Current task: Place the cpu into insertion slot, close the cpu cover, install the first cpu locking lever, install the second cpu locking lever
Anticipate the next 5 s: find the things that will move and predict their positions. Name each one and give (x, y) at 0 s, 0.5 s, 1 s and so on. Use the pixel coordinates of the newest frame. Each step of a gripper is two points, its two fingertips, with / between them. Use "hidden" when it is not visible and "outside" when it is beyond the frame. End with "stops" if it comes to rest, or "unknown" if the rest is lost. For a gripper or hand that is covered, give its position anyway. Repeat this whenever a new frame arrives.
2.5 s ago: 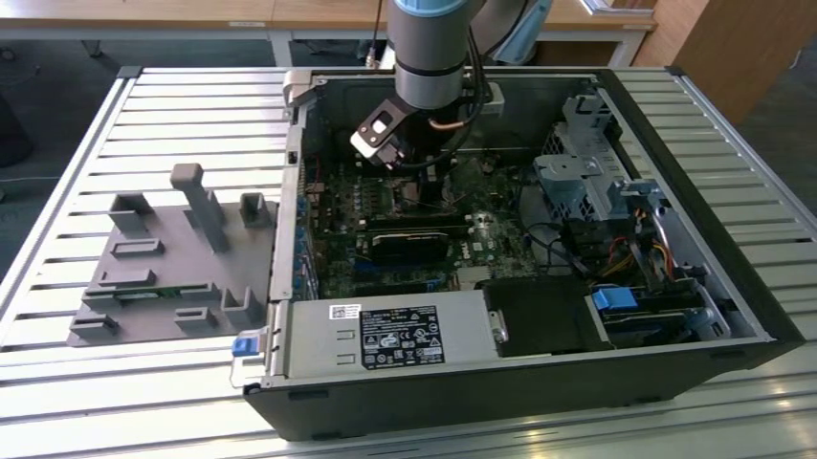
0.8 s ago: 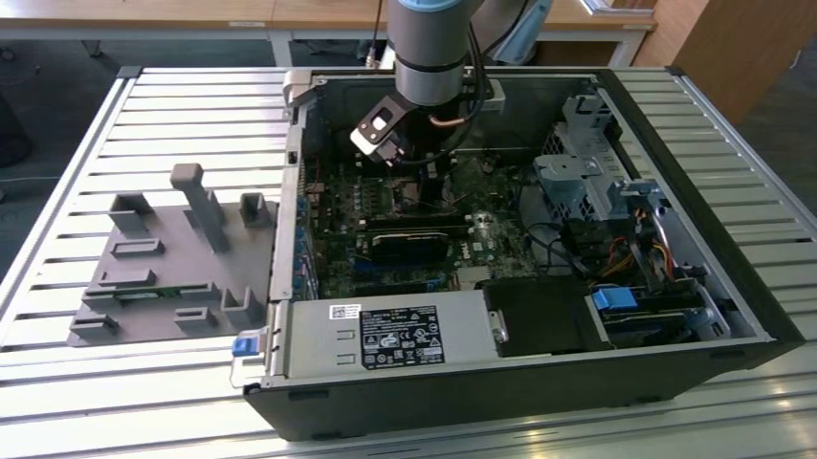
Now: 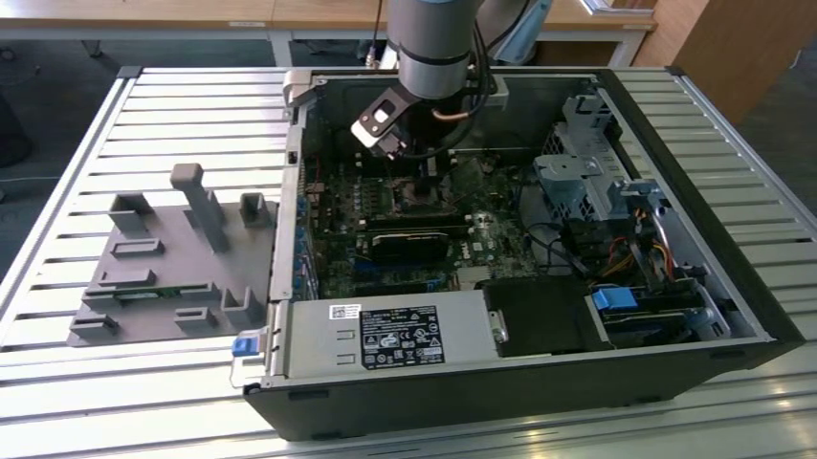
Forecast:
gripper: (428, 217)/(425, 205) (427, 212)/(426, 208) (427, 210)/(426, 209) (427, 210)/(426, 209) (427, 209)/(426, 208) (427, 208)/(426, 207) (427, 206)/(427, 205) (427, 204)/(427, 203) (427, 202)/(427, 201) (427, 199)/(427, 198) (427, 194)/(427, 193)

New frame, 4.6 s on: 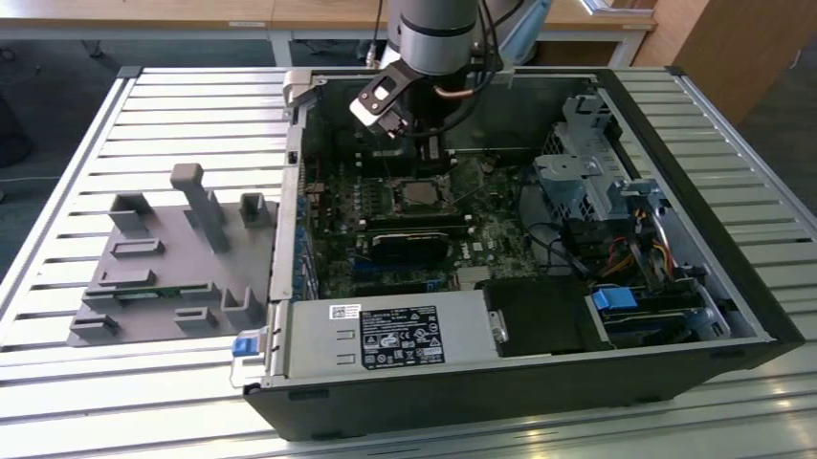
gripper: (427, 198)/(427, 197) (428, 193)/(427, 192) (428, 184)/(428, 183) (428, 183)/(428, 182) (429, 186)/(429, 185) (435, 185)/(435, 184) (439, 184)/(439, 183) (447, 184)/(447, 183) (452, 183)/(452, 182) (456, 183)/(456, 182) (465, 182)/(464, 181)

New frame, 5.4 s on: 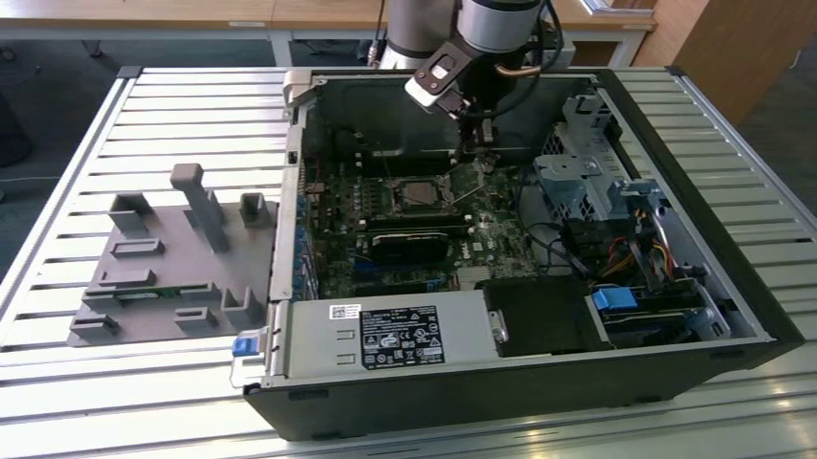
gripper: (470, 181)/(470, 180) (472, 181)/(472, 180) (477, 181)/(477, 180) (481, 181)/(480, 180) (484, 181)/(484, 181) (487, 181)/(486, 181) (487, 182)/(487, 181) (490, 182)/(490, 181) (493, 181)/(492, 180) stops

